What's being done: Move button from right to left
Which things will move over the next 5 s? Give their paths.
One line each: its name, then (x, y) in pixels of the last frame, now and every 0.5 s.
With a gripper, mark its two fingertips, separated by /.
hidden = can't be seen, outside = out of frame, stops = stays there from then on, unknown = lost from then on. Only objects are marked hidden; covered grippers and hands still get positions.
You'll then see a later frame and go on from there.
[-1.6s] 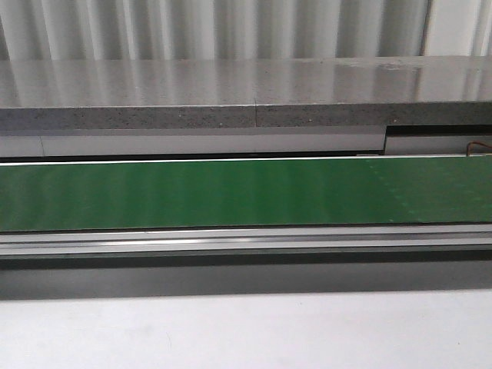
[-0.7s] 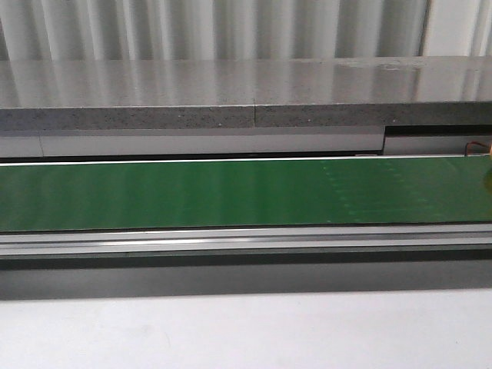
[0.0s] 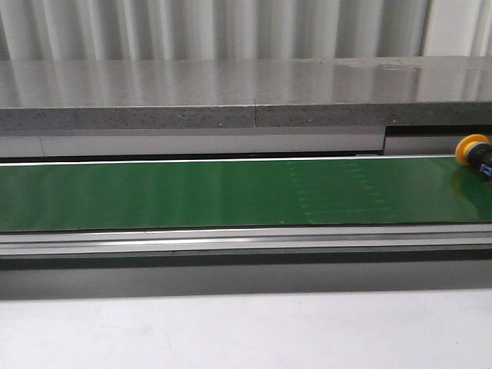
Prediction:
push button with yellow cap and blue base: (477, 156) (464, 164) (441, 165) (415, 166) (387, 167) (361, 168) (333, 168) (307, 168) (280, 169) (253, 169) (229, 170)
black robot gripper: outside outside outside outside outside outside outside outside outside (143, 142)/(204, 125) (194, 169)/(250, 156)

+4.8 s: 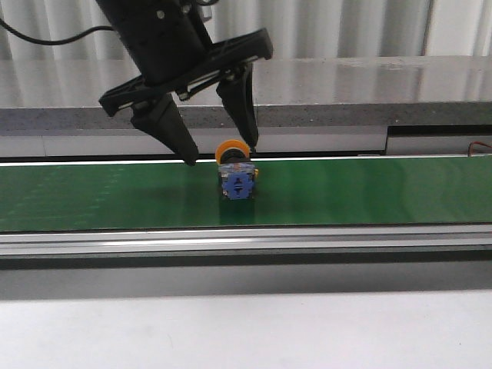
push button with yellow cap and blue base: (236, 170) (220, 170) (191, 149) (88, 109) hidden hidden hidden hidden hidden hidden hidden
black robot gripper: (193, 164)/(254, 149) (194, 176)/(243, 167) (176, 160)/(217, 157) (69, 118)/(111, 118) outside outside outside outside outside outside outside

